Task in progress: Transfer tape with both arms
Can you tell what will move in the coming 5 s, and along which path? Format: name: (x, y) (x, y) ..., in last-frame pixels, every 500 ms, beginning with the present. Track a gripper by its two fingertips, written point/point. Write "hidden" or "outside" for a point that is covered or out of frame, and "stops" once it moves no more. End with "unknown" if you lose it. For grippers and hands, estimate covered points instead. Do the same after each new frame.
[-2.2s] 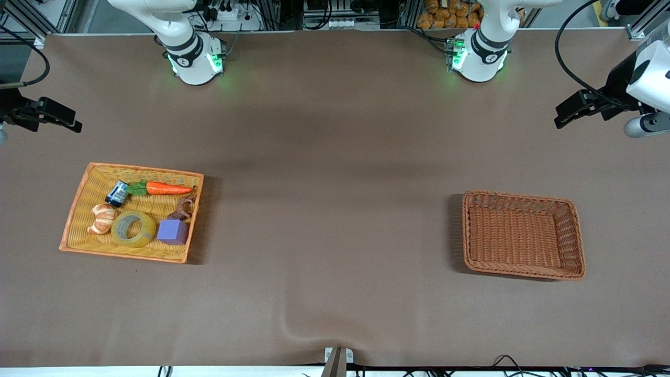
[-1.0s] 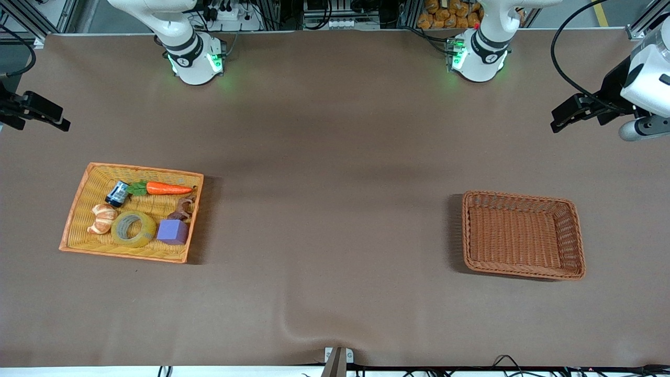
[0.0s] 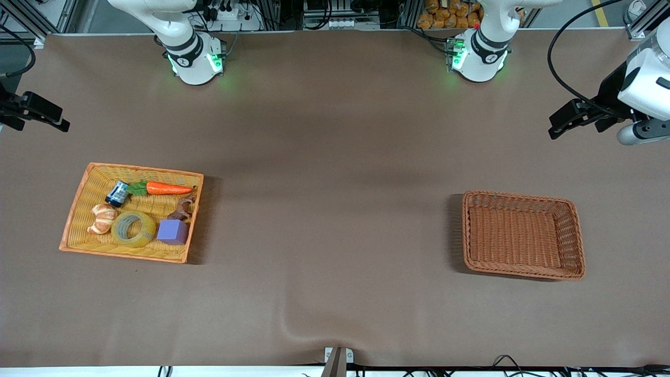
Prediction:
robot's left gripper: (553, 136)/(595, 129) (554, 139)/(597, 131) (554, 139)/(597, 131) (553, 139)/(596, 132) (554, 141)/(595, 133) (554, 143)/(596, 135) (561, 144)/(602, 135) stops
robot's right gripper: (25, 126)/(66, 128) (25, 127)/(66, 128) (25, 127)/(66, 128) (24, 127)/(66, 128) (25, 128)/(67, 129) (32, 138)/(73, 139) (55, 170)/(92, 172) (72, 203)/(103, 207) (106, 221)/(135, 222) (107, 225)/(134, 222) (118, 224)/(131, 221)

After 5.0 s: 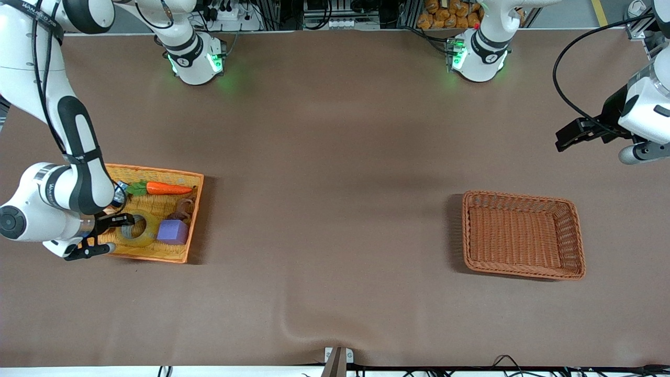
yellow tape roll: (136, 228) (135, 227) (151, 227) (256, 212) (326, 201) (341, 203) stops
robot's left gripper: (560, 148)/(601, 140) (561, 153)/(602, 145) (559, 156)/(600, 148) (559, 161)/(600, 153) (548, 174)/(588, 166) (530, 180)/(569, 175) (457, 194)/(492, 186) (390, 201)/(422, 192) (346, 211)/(373, 201) (339, 203)/(365, 192) (346, 199)/(364, 191)
robot's right gripper: (118, 224)/(131, 221) (113, 231)/(120, 229) (118, 238)/(126, 234) (236, 217)/(244, 214) (315, 195)/(322, 194) (307, 202)/(324, 204) (221, 221)/(252, 216) (156, 223)/(185, 214) (97, 202)/(132, 194) (25, 149)/(71, 143) (24, 135)/(69, 132)

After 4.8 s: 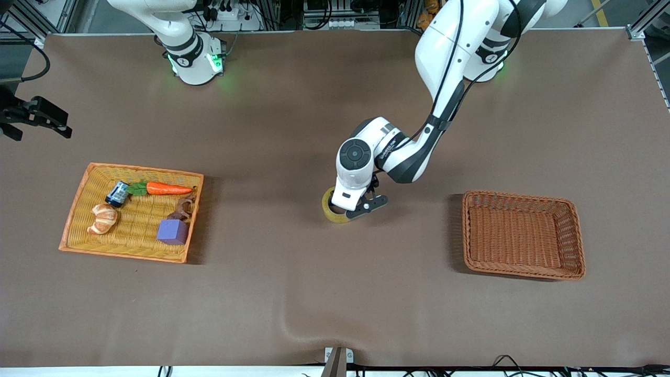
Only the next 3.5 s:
yellow tape roll: (340, 204) (357, 204) (441, 216) (542, 225) (518, 231) (522, 227) stops
robot's left gripper: (342, 199)/(366, 189) (362, 202)/(368, 199) (459, 212)/(467, 209) (555, 223)/(563, 221) (537, 228)/(551, 225) (579, 238)/(617, 232) (588, 201)/(631, 196) (581, 150)/(625, 145)

